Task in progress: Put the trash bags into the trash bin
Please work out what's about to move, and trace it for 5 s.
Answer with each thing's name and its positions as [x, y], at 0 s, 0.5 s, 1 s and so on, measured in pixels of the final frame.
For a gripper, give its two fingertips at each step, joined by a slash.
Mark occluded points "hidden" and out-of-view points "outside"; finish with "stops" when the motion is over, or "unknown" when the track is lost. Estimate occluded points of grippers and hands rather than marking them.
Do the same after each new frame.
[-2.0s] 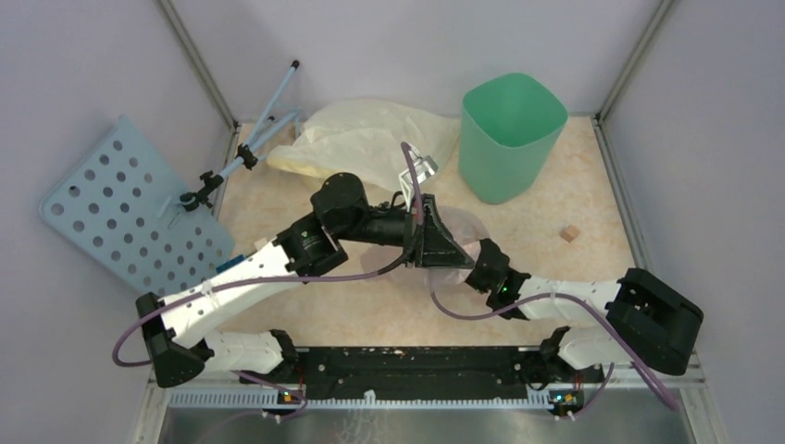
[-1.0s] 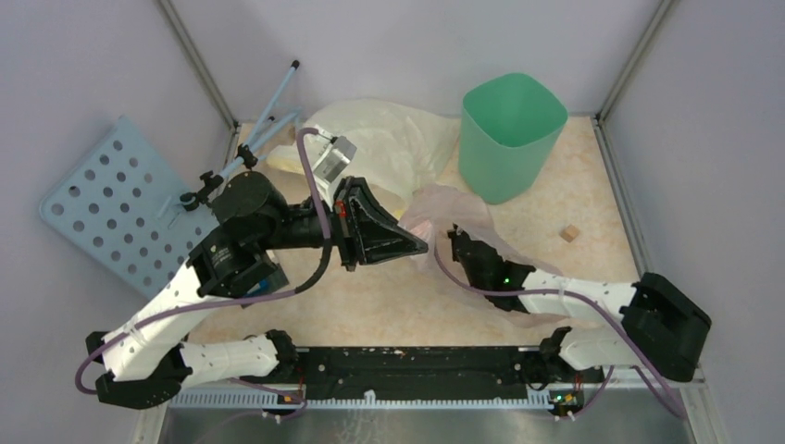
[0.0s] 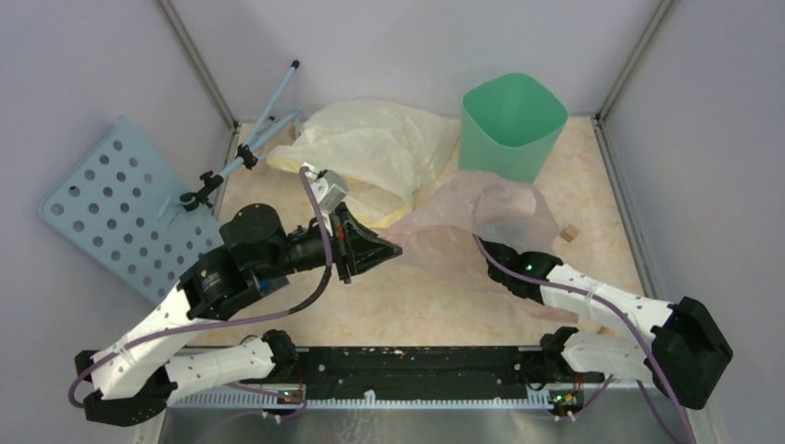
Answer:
pink translucent trash bag: [478, 235] [478, 235] [478, 235] [465, 231] [471, 238] [466, 241] [456, 240] [459, 235] [453, 237] [444, 239] [437, 242]
robot's left gripper: [402, 248]/[402, 248] [366, 253]/[366, 253] [389, 238]/[389, 238] [379, 223]/[379, 223] [396, 220]/[396, 220] [419, 185]/[419, 185] [400, 165]/[400, 165] [398, 171]/[398, 171] [392, 167]/[392, 167] [380, 164]/[380, 164] [378, 167]/[378, 167]
robot's right gripper: [504, 225]/[504, 225] [512, 230]/[512, 230] [473, 221]/[473, 221] [476, 217]/[476, 217] [451, 219]/[456, 217] [442, 231]/[448, 229] [435, 240]/[444, 234] [435, 225]/[454, 209] [464, 205]/[490, 189] [466, 223]/[499, 205] [459, 246]/[483, 229]

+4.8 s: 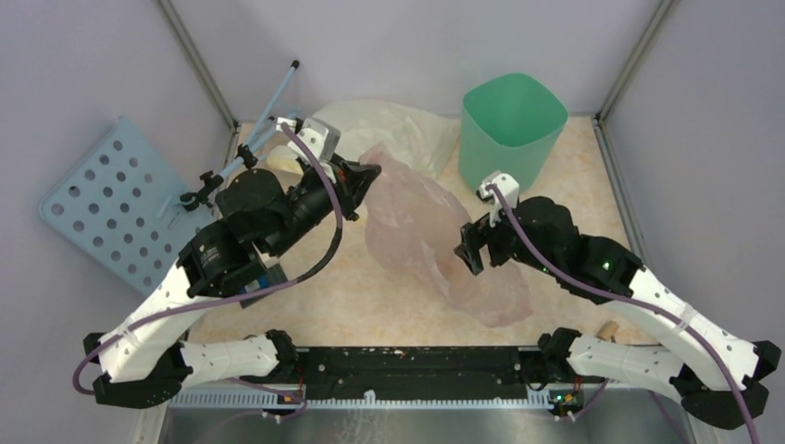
pink translucent trash bag: [438, 240] [439, 246] [450, 216] [448, 233] [447, 246] [448, 246] [451, 244] [454, 242] [471, 239] [495, 255] [494, 271]
robot's left gripper: [381, 166]/[381, 166] [368, 180]/[368, 180] [364, 173]/[364, 173] [370, 219]/[377, 222] [360, 229]/[360, 229] [432, 279]/[432, 279] [454, 280]/[454, 280] [434, 252]/[434, 252] [437, 253]/[437, 253] [441, 256]/[441, 256] [470, 279]/[470, 279]
robot's right gripper: [456, 247]/[483, 227] [480, 242]/[482, 240] [501, 193]/[501, 193] [499, 215]/[499, 215] [491, 217]/[491, 217] [473, 212]/[473, 212] [465, 210]/[465, 210] [468, 213]/[468, 213] [466, 215]/[466, 215] [465, 227]/[465, 227] [466, 232]/[466, 232]

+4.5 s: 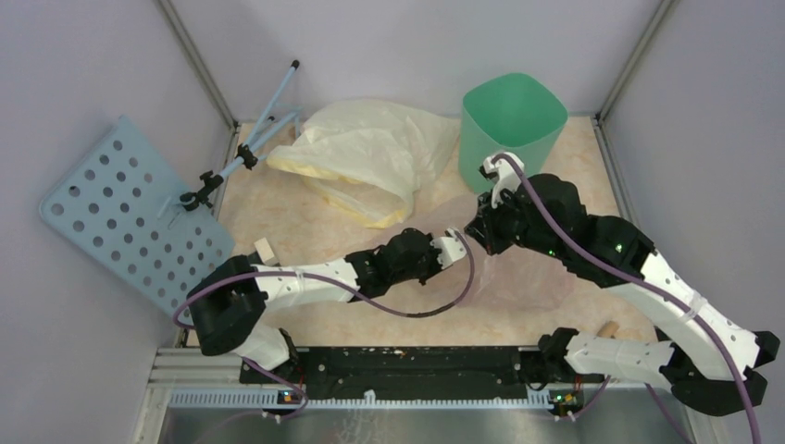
pink translucent trash bag: [497, 256] [494, 273] [483, 271] [471, 277] [475, 288] [468, 286] [461, 283] [456, 276] [452, 264] stops
robot's left gripper: [444, 258]/[444, 258] [472, 282]/[472, 282] [469, 279]/[469, 279] [460, 251]/[460, 251] [466, 269]/[466, 269] [482, 287]/[482, 287] [495, 302]/[495, 302] [478, 314]/[478, 314] [459, 297]/[459, 297] [467, 272]/[469, 276] [437, 249]/[442, 254]
robot's right gripper: [465, 228]/[465, 228] [466, 231]/[466, 231] [467, 238]/[467, 238] [467, 248]/[467, 248] [463, 235]/[463, 235] [454, 215]/[454, 215] [451, 209]/[451, 209] [461, 200]/[461, 200] [479, 187]/[479, 187] [483, 192]/[483, 192] [497, 197]/[497, 197]

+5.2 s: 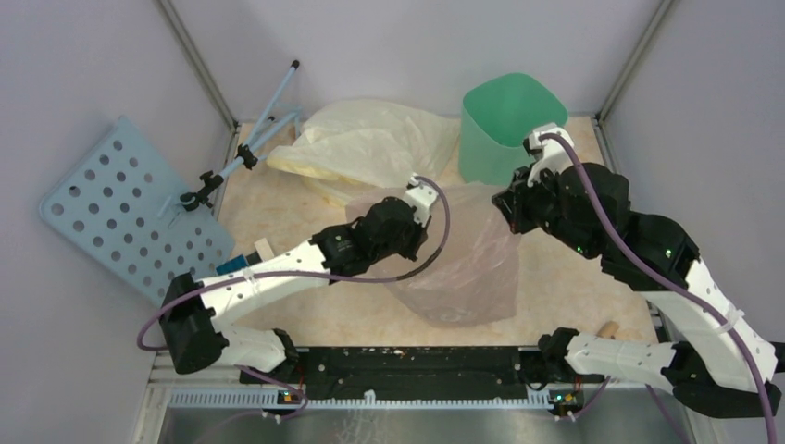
pink translucent trash bag: [449, 253] [451, 253] [449, 258] [445, 264] [442, 254] [439, 207] [449, 155] [533, 120] [597, 98] [572, 90] [523, 91]
robot's left gripper: [424, 234]/[427, 237] [395, 189]/[414, 200] [364, 191]/[400, 208] [365, 183]/[393, 191] [381, 177]/[381, 177] [372, 137]/[372, 137] [404, 62]/[404, 62] [448, 3]/[448, 3] [458, 16]/[470, 25] [453, 61]/[474, 75] [427, 40]/[453, 59]
robot's right gripper: [493, 196]/[493, 196] [497, 206]/[497, 206] [496, 213]/[496, 213] [491, 219]/[491, 219] [489, 209]/[489, 209] [500, 182]/[500, 182] [501, 97]/[501, 97] outside outside outside outside

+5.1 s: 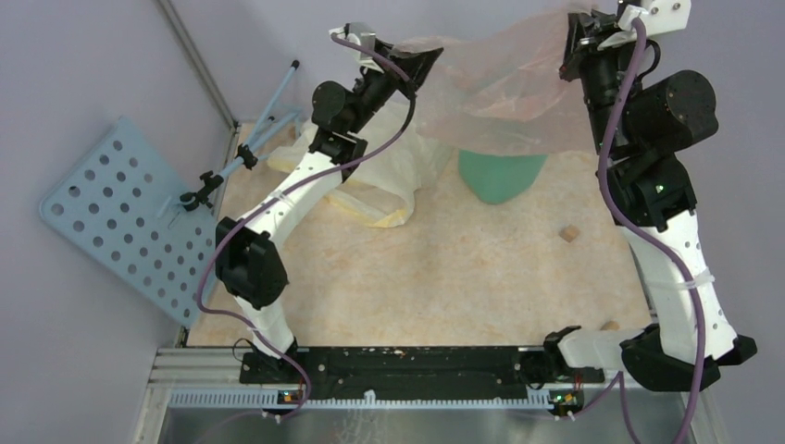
pink translucent trash bag: [509, 91] [487, 83] [481, 80] [485, 90] [495, 96] [501, 97] [501, 99] [509, 98] [515, 97] [515, 96] [507, 102]
robot's left gripper: [436, 43]/[440, 45] [433, 36]/[433, 36] [427, 39]/[427, 39] [437, 53]/[437, 53] [450, 58]/[450, 58] [468, 70]/[468, 70] [476, 77]/[476, 77] [483, 81]/[483, 81] [489, 86]/[489, 86] [485, 77]/[485, 77] [473, 83]/[473, 83]
robot's right gripper: [573, 3]/[573, 3] outside outside [534, 23]/[551, 24] [550, 42]/[595, 49] [577, 31]/[622, 40] [532, 73]/[559, 77] [530, 112]/[537, 114] [538, 101]/[556, 106] [559, 92]/[580, 95] [555, 117]/[558, 118]

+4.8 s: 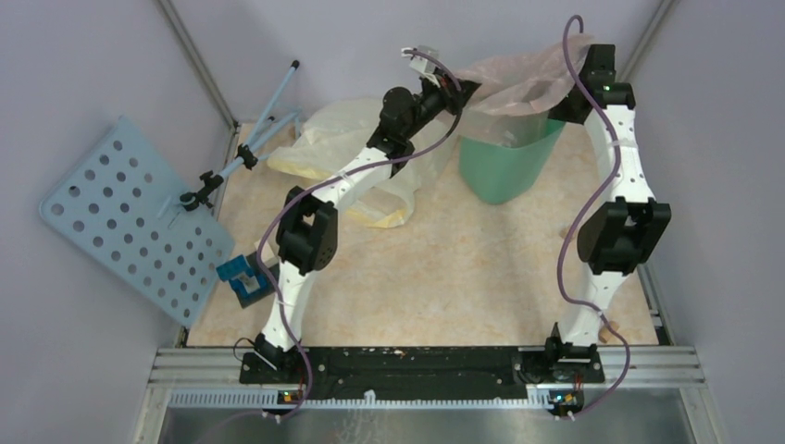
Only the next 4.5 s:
pink translucent trash bag: [515, 94] [491, 119] [467, 144] [442, 176] [432, 193] [425, 195] [423, 195] [423, 195] [421, 194] [415, 198]
green trash bin: [510, 136] [493, 160] [475, 184] [449, 216] [432, 232] stops
robot's left gripper: [478, 80]/[478, 80] [459, 81]/[459, 81] [431, 91]/[431, 91] [403, 122]/[403, 122] [390, 137]/[390, 137] [387, 138]/[387, 138] stops
robot's right gripper: [552, 116]/[563, 118] [553, 128]/[553, 128] [525, 159]/[525, 159] [502, 198]/[502, 198] [482, 205]/[493, 205] [499, 192]/[521, 192] [500, 220]/[529, 209] [479, 156]/[513, 141] [464, 175]/[489, 161] [457, 197]/[471, 190]

